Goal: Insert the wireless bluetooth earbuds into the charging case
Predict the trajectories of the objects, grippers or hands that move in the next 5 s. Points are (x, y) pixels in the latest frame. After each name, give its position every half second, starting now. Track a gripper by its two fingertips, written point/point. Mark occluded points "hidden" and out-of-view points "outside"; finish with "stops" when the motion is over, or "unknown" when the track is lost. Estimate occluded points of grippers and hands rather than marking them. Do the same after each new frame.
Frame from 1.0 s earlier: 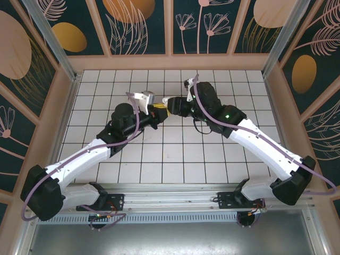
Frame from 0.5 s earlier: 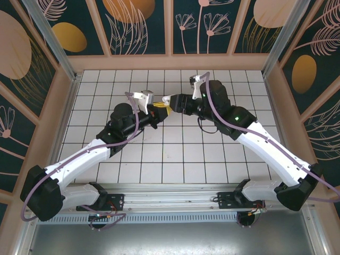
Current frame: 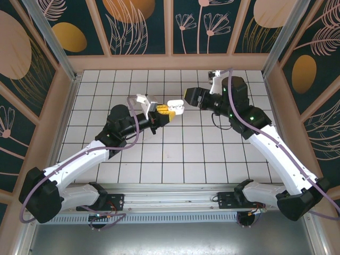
white earbud charging case: (176, 107) (179, 111) (178, 112) (178, 107) (178, 101) (178, 105) (189, 102) (200, 98) (216, 98) (225, 100) (226, 102)
robot's left gripper: (172, 109)/(173, 112) (175, 112)/(176, 115) (174, 113)/(175, 115) (171, 108)/(173, 110) (174, 101)/(174, 103) (175, 106)/(175, 107) (174, 103)/(176, 107) (154, 93)/(163, 100) (150, 100)/(160, 106) (151, 102)/(162, 108) (152, 102)/(162, 108)
robot's right gripper: (185, 93)/(194, 94) (182, 97)/(187, 98) (178, 102)/(181, 102) (186, 106)/(190, 105) (184, 108)/(189, 106) (180, 107)/(183, 106) (180, 106)/(182, 106) (195, 102)/(196, 103) (222, 100)/(223, 102) (225, 100)/(226, 102) (226, 101)/(227, 104)

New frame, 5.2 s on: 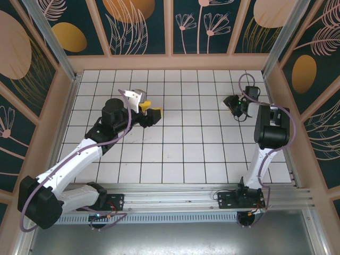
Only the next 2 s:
robot's left gripper: (151, 103)/(161, 109) (124, 87)/(142, 93) (100, 93)/(115, 91) (89, 118)/(106, 112) (86, 122)/(104, 118)
robot's right gripper: (225, 102)/(229, 107) (233, 91)/(243, 100) (238, 99)/(255, 105) (233, 118)/(251, 121) (233, 118)/(251, 121)

